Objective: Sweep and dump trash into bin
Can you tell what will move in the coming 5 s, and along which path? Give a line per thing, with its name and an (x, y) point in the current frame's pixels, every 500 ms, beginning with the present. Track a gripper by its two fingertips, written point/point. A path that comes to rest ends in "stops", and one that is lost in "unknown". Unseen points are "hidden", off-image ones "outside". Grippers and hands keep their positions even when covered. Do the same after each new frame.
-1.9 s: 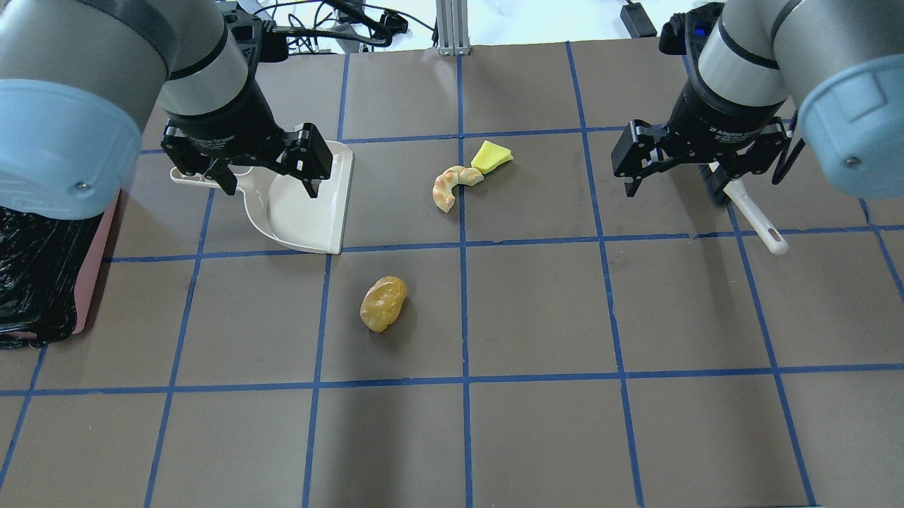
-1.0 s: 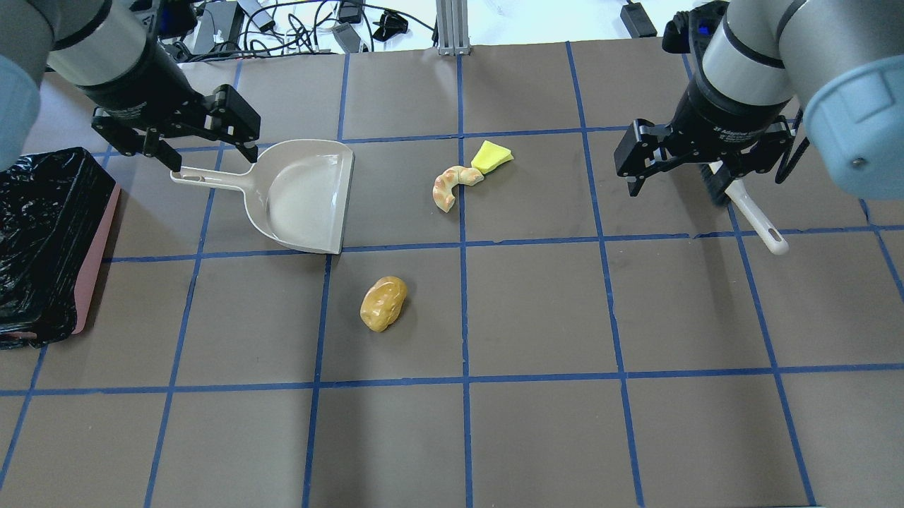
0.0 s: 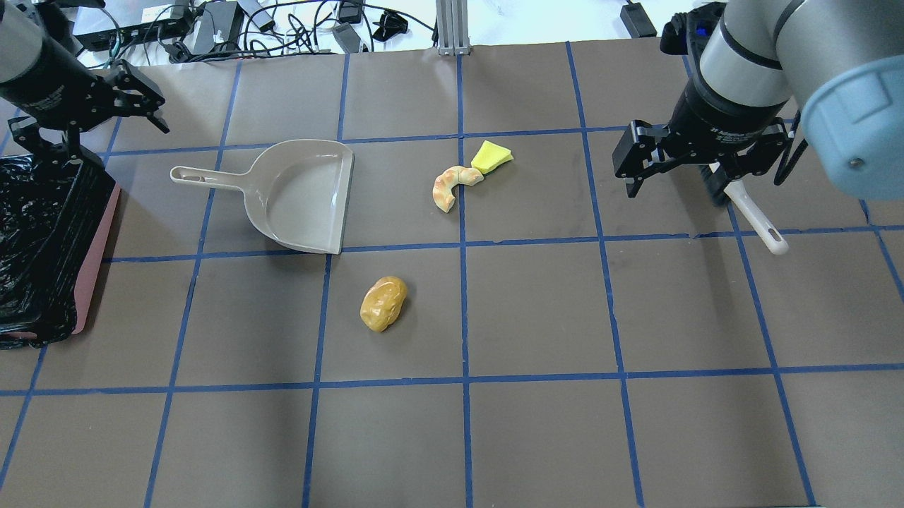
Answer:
robot's left gripper: (91, 171)/(145, 129) (90, 176)/(132, 128) (116, 185)/(133, 135) (149, 176)/(155, 132) (185, 160)/(194, 117) (195, 164)/(206, 122) (207, 183)/(216, 142) (208, 201)/(218, 161) (206, 207)/(218, 168) (207, 207)/(217, 174) (212, 202)/(217, 185)
robot's right gripper: (634, 192)/(707, 192) (631, 194)/(708, 193) (634, 193)/(709, 189) (672, 190)/(741, 183) (704, 180)/(766, 168) (721, 184)/(780, 172) (735, 190)/(789, 179) (738, 209)/(790, 197) (742, 224)/(792, 212) (740, 227)/(789, 216) (741, 229)/(787, 218)

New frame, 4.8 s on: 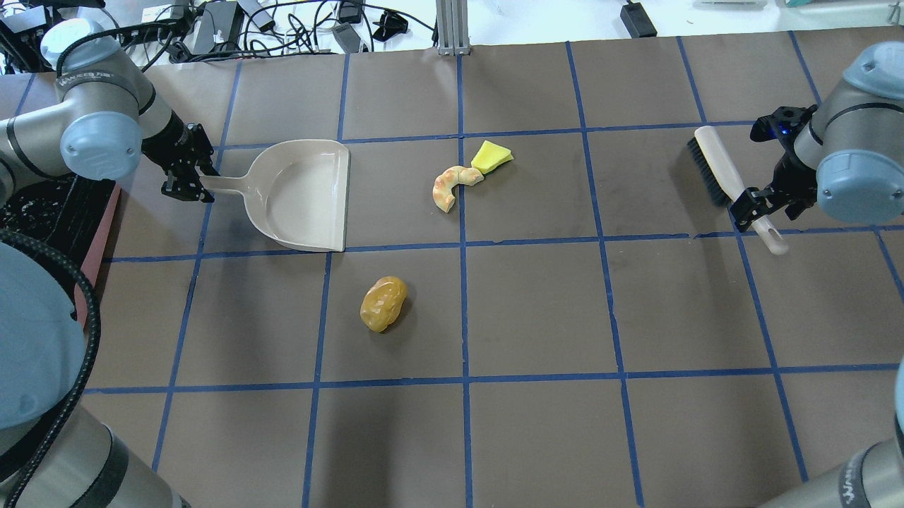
beige dustpan: (285, 195) (286, 184) (289, 165) (309, 139) (341, 133) (363, 154) (372, 179) (385, 182) (391, 179) (393, 176) (399, 175)
white hand brush with black bristles: (732, 185) (732, 185) (732, 185) (732, 184) (728, 177) (701, 164) (638, 163) (582, 171) (548, 172) (519, 175) (482, 189)
croissant: (455, 185) (455, 185) (455, 185) (455, 185) (455, 185) (455, 185) (455, 185) (459, 183) (463, 181) (460, 191) (450, 207)
yellow sponge piece: (492, 157) (492, 157) (492, 157) (492, 157) (492, 157) (492, 157) (492, 157) (495, 154) (499, 152) (486, 157) (452, 169)
robot's left gripper: (211, 203)/(217, 183) (214, 192)/(218, 177) (214, 169)/(217, 154) (232, 141)/(233, 126) (269, 144)/(269, 130) (289, 156)/(289, 142) (298, 176)/(299, 162) (314, 177)/(315, 162) (319, 175)/(320, 161) (321, 171)/(322, 156) (329, 173)/(330, 159)
robot's right gripper: (741, 228)/(788, 217) (739, 233)/(782, 223) (742, 232)/(775, 225) (748, 232)/(767, 228) (752, 226)/(767, 223) (718, 212)/(733, 209) (641, 208)/(657, 207) (581, 222)/(597, 221) (550, 218)/(565, 216) (517, 225)/(531, 223) (480, 240)/(495, 239)

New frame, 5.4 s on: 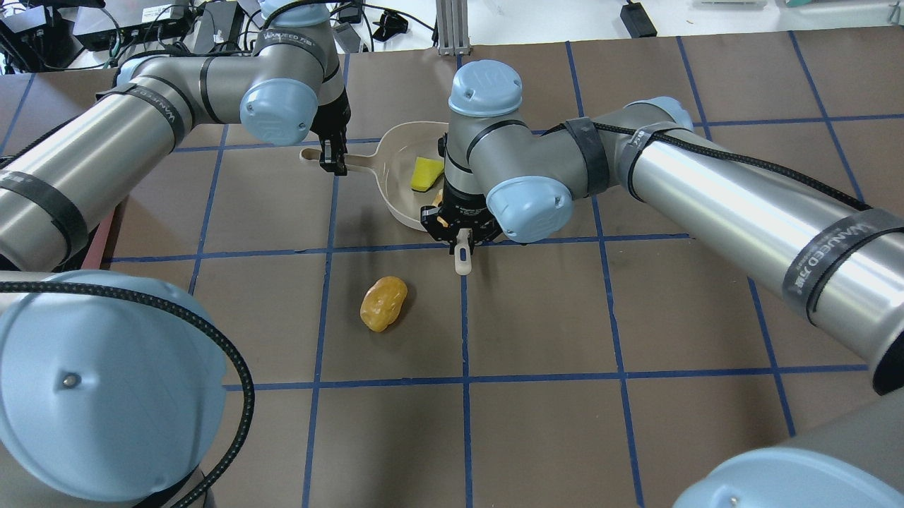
beige dustpan: (411, 175) (420, 178) (424, 179) (428, 181) (427, 181) (400, 178) (351, 211) (289, 267) (271, 285) (277, 285) (291, 289)
white hand brush with black bristles: (459, 202) (453, 197) (481, 185) (513, 172) (546, 162) (572, 173) (550, 216) (506, 262) (477, 278) (459, 297) (449, 316)
croissant: (444, 207) hidden hidden hidden (454, 218) (427, 217) (375, 253) (307, 313) (292, 330) (303, 329) (318, 332)
yellow sponge piece: (427, 174) (423, 175) (426, 175) (430, 176) (430, 175) (404, 172) (356, 202) (295, 254) (276, 274) (281, 276) (294, 279)
robot's left gripper: (341, 175)/(342, 161) (354, 180)/(355, 165) (363, 180)/(365, 166) (369, 183)/(371, 168) (347, 180)/(350, 165) (309, 179)/(313, 164) (250, 208)/(257, 191) (199, 254)/(208, 237) (177, 281)/(184, 264) (195, 286)/(200, 270) (216, 288)/(220, 271)
robot's right gripper: (455, 250)/(470, 251) (442, 239)/(457, 241) (451, 227)/(467, 228) (489, 225)/(506, 226) (552, 209)/(569, 210) (570, 231)/(588, 232) (556, 276)/(574, 277) (495, 306)/(514, 307) (475, 318)/(492, 320) (448, 340)/(465, 341) (432, 365)/(449, 367)

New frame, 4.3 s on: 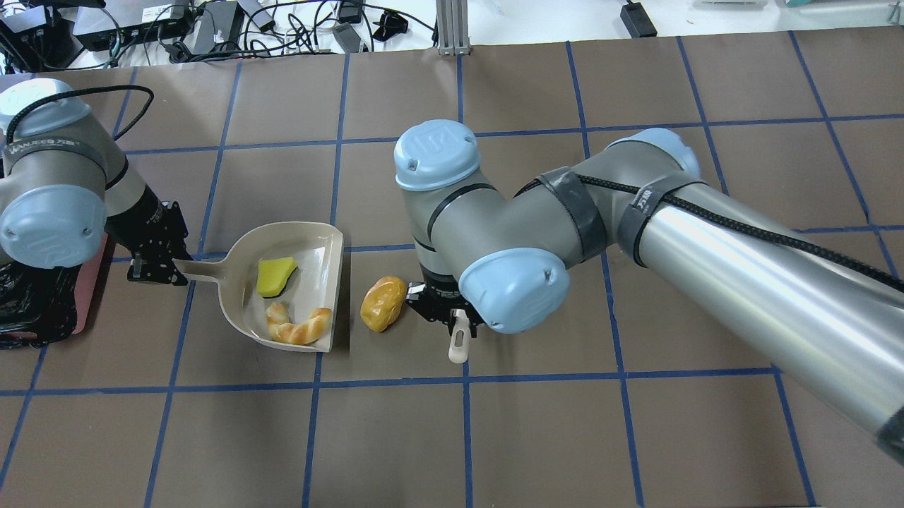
beige dustpan: (271, 284) (285, 287) (298, 290) (322, 289) (333, 283) (342, 276) (344, 266) (320, 240) (296, 215) (248, 205) (185, 183)
white hand brush with black bristles: (463, 289) (454, 308) (444, 327) (403, 330) (372, 314) (368, 298) (397, 278) (457, 236) (517, 193) (571, 176) (650, 163)
croissant: (297, 327) (311, 331) (326, 334) (340, 333) (336, 329) hidden hidden hidden (301, 247) (259, 245) (199, 222)
yellow sponge piece: (275, 275) (289, 278) (302, 281) (319, 284) hidden hidden hidden hidden (281, 200) (241, 198) (179, 177)
golden-brown potato: (383, 303) (383, 303) (383, 303) hidden hidden hidden hidden hidden (305, 175) (265, 173) (203, 152)
robot's left gripper: (184, 285)/(190, 268) (211, 286)/(216, 269) (221, 291)/(226, 274) (239, 292)/(242, 275) (245, 290)/(249, 273) (270, 282)/(274, 265) (280, 276)/(284, 259) (274, 260)/(278, 242) (224, 227)/(228, 210) (165, 222)/(170, 205) (98, 205)/(103, 188)
robot's right gripper: (458, 331)/(476, 332) (437, 355)/(454, 357) (426, 375)/(443, 377) (384, 376)/(401, 379) (351, 358)/(368, 361) (348, 347)/(365, 350) (379, 331)/(397, 333) (436, 288)/(454, 290) (508, 242)/(526, 243) (572, 230)/(591, 228) (649, 210)/(668, 210)

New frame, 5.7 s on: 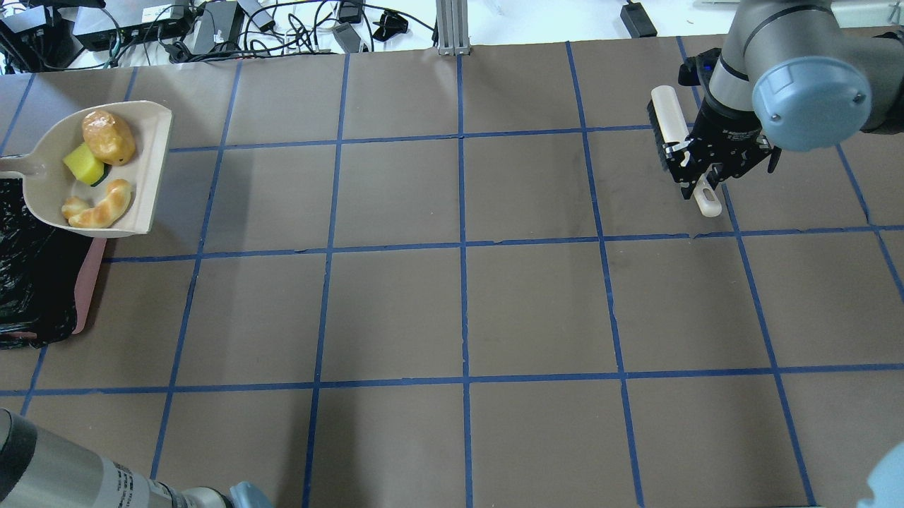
beige dustpan: (89, 168) (54, 180) (20, 192) hidden hidden hidden hidden (0, 183) (0, 188) (0, 188) hidden
white hand brush with black bristles: (682, 147) (697, 157) (712, 167) (720, 175) (722, 180) (723, 185) (723, 186) (719, 187) (714, 194) stops
golden-brown potato: (109, 137) hidden hidden hidden hidden hidden hidden (71, 178) stops
robot's right gripper: (686, 195)/(703, 194) (708, 195)/(724, 193) (718, 215)/(734, 214) (730, 220)/(746, 219) (730, 223)/(746, 222) (732, 230)/(748, 229) (731, 230)/(746, 229) (727, 229)/(748, 228) (723, 228)/(754, 226) (722, 219)/(763, 216) (723, 196)/(775, 193)

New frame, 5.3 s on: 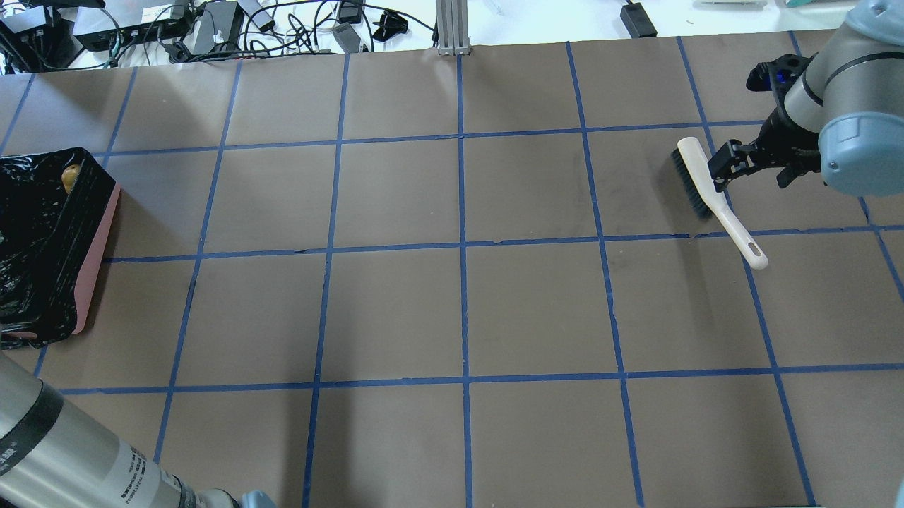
beige dustpan: hidden hidden hidden hidden hidden (4, 138) (68, 113) (153, 103) (193, 112) (230, 134) (254, 150)
robot's left gripper: outside outside outside outside outside outside outside (59, 94)/(64, 77) (117, 117)/(122, 102) (153, 144)/(158, 130) (184, 154)/(188, 140)
robot's right gripper: (719, 187)/(777, 184) (695, 183)/(759, 181) (693, 177)/(759, 173) (695, 174)/(764, 171) (670, 173)/(740, 168) (646, 193)/(717, 187) (640, 203)/(712, 197) stops

